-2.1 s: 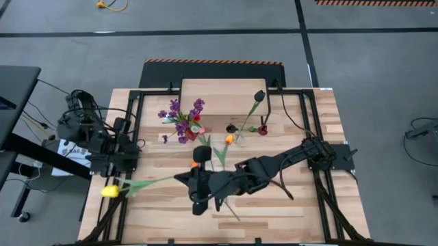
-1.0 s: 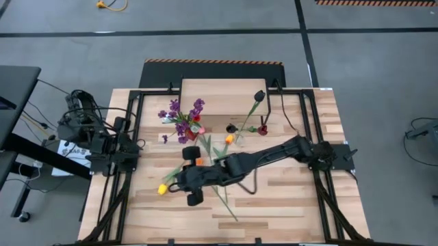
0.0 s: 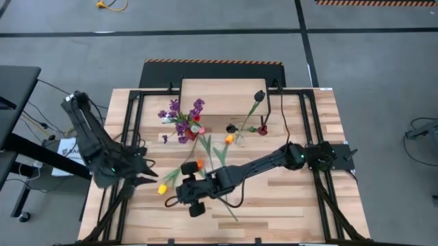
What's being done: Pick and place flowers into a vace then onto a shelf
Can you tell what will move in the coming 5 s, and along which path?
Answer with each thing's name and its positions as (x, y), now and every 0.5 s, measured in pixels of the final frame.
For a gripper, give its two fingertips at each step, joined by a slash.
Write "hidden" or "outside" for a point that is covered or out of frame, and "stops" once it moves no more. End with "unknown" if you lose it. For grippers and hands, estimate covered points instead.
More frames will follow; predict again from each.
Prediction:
yellow tulip: (178, 168) (179, 168) (179, 168) (179, 168) (179, 168) (179, 169) (178, 176) (164, 175) (164, 187) (169, 190) (171, 188)
orange tulip: (212, 185) (212, 186) (212, 186) (212, 186) (212, 186) (212, 186) (216, 194) (217, 195) (220, 202) (221, 208) (221, 210)
pink tulip: (209, 153) (209, 153) (209, 153) (209, 153) (209, 153) (209, 153) (216, 159) stops
robot's left gripper: (158, 177)/(157, 182) (167, 174)/(168, 178) (165, 178)/(167, 182) (168, 185)/(171, 191) (164, 180)/(167, 186) (163, 181)/(166, 186) (160, 188)/(160, 188) (146, 175)/(146, 175) (145, 189)/(145, 189) (154, 183)/(154, 183) (156, 182)/(156, 183)
robot's right gripper: (180, 192)/(180, 189) (195, 206)/(194, 203) (202, 220)/(201, 217) (204, 228)/(203, 224) (204, 229)/(203, 226) (204, 229)/(203, 225) (203, 228)/(202, 225) (200, 221)/(199, 218) (189, 218)/(189, 214) (181, 209)/(181, 205) (180, 195)/(180, 188)

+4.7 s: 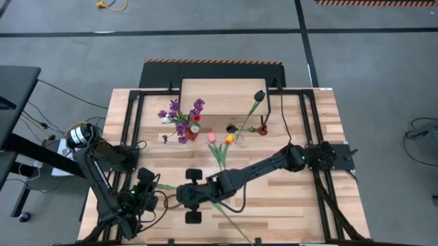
yellow tulip: (171, 188) (172, 188) (172, 188) (172, 188) (173, 189) (176, 189) (184, 197) (193, 220) (202, 206) (204, 152) (242, 113)
robot's left gripper: (156, 182)/(156, 183) (156, 182)/(156, 183) (157, 182)/(157, 182) (159, 183)/(159, 183) (159, 183)/(159, 183) (159, 182)/(159, 184) (156, 181)/(154, 191) (154, 189)/(153, 202) (146, 184)/(147, 199) (145, 175)/(147, 191) (145, 165)/(147, 180)
robot's right gripper: (180, 201)/(180, 198) (179, 194)/(180, 184) (179, 193)/(180, 183) (180, 192)/(181, 182) (177, 192)/(178, 184) (180, 190)/(180, 190) (186, 192)/(186, 192) (201, 222)/(201, 222) (194, 214)/(194, 214) (200, 137)/(200, 137) (231, 113)/(231, 113)

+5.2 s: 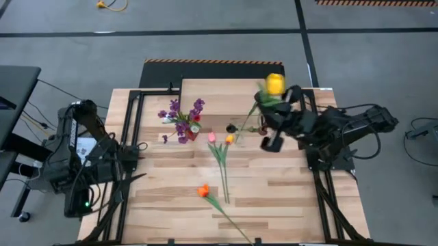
yellow tulip: (268, 103) (281, 87) (282, 84) (265, 88) (254, 94) (251, 99) (250, 101) (248, 104) (247, 106) (243, 108) (240, 107)
robot's right gripper: (257, 101)/(257, 101) (274, 79)/(274, 79) (274, 80)/(274, 79) (256, 82)/(256, 82) (247, 90)/(247, 90) (244, 98)/(244, 98) (244, 97)/(244, 97) (246, 100)/(246, 100) (246, 102)/(246, 102) (234, 104)/(234, 104) (233, 105)/(233, 105)

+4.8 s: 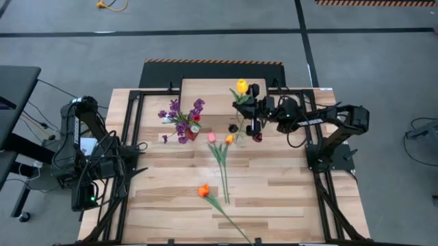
yellow tulip: (240, 107) (240, 107) (240, 107) (240, 108) (240, 109) (241, 109) (242, 112) (242, 116) (243, 120) (245, 123) (245, 125)
dark red flower: (250, 135) (251, 135) (251, 135) (251, 135) (251, 135) (252, 134) (253, 132) (254, 131) (256, 130) (259, 129) (260, 128)
robot's right gripper: (233, 103)/(233, 103) (233, 105)/(233, 104) (232, 105)/(232, 105) (232, 106)/(232, 104) (232, 106)/(232, 104) (235, 105)/(235, 102) (237, 102)/(237, 100) (235, 104)/(235, 101) (228, 113)/(228, 105) (236, 121)/(236, 111) (239, 120)/(240, 110)

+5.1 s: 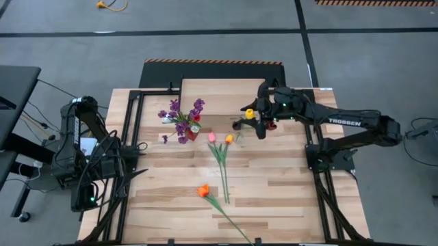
yellow tulip: (244, 124) (242, 127) (240, 134) stops
robot's left gripper: (146, 155)/(148, 168) (147, 157)/(149, 171) (147, 157)/(149, 170) (147, 156)/(149, 170) (147, 157)/(149, 171) (148, 163)/(149, 176) (148, 164)/(149, 177) stops
robot's right gripper: (239, 120)/(240, 110) (244, 123)/(245, 113) (251, 126)/(251, 115) (252, 119)/(252, 107) (258, 166)/(253, 154) (247, 201)/(247, 190) (232, 193)/(237, 186) (213, 214)/(216, 207) (211, 214)/(213, 207) (211, 207)/(213, 202) (215, 205)/(217, 200)

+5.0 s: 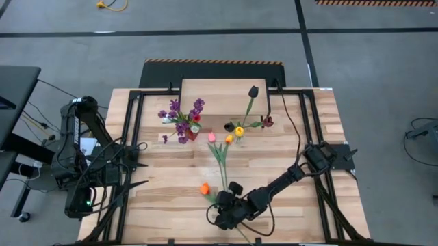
orange tulip: (221, 209) (213, 208) (204, 205) (193, 196) (201, 193) (198, 222) hidden (203, 241) (220, 228) (256, 190) (264, 165)
robot's left gripper: (148, 166)/(149, 180) (149, 169)/(149, 183) (149, 173)/(148, 187) (148, 170)/(149, 184) (149, 175)/(150, 190) (151, 180)/(152, 194) (151, 181)/(152, 196) (150, 182)/(150, 197) (150, 181)/(150, 195) (151, 170)/(154, 185) (156, 153)/(162, 166)
robot's right gripper: (215, 205)/(217, 200) (215, 202)/(216, 202) (195, 199)/(195, 198) (177, 192)/(177, 192) (194, 183)/(194, 183) (208, 217)/(208, 217) outside outside (218, 231)/(218, 231) (259, 186)/(259, 186) (260, 163)/(260, 163)

